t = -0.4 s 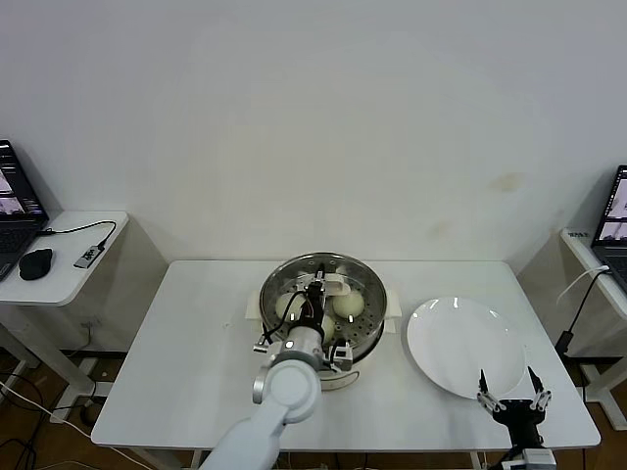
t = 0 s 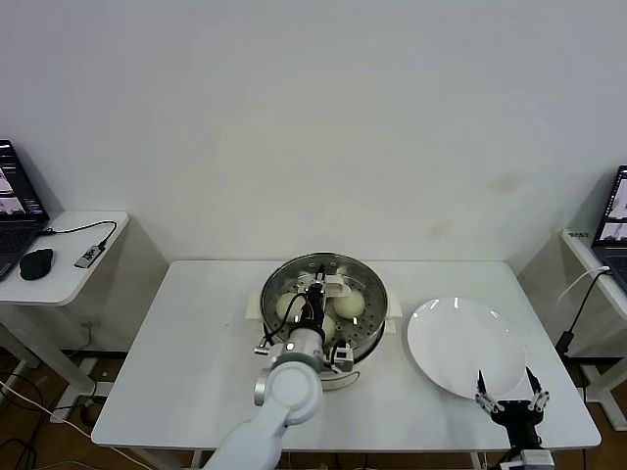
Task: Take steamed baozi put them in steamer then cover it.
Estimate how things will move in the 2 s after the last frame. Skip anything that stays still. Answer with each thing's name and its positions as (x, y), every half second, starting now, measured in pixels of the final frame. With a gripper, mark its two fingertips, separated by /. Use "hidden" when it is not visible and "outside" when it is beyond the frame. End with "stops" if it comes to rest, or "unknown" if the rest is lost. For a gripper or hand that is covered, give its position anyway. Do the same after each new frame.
robot's left gripper: (328, 267)/(328, 270) (326, 263)/(327, 279) (303, 266)/(314, 296) (225, 316)/(266, 337) (179, 370)/(224, 375)
robot's right gripper: (533, 373)/(487, 374) (529, 373)/(484, 375) (521, 372)/(477, 374) (508, 367)/(464, 371) (494, 385)/(452, 392)

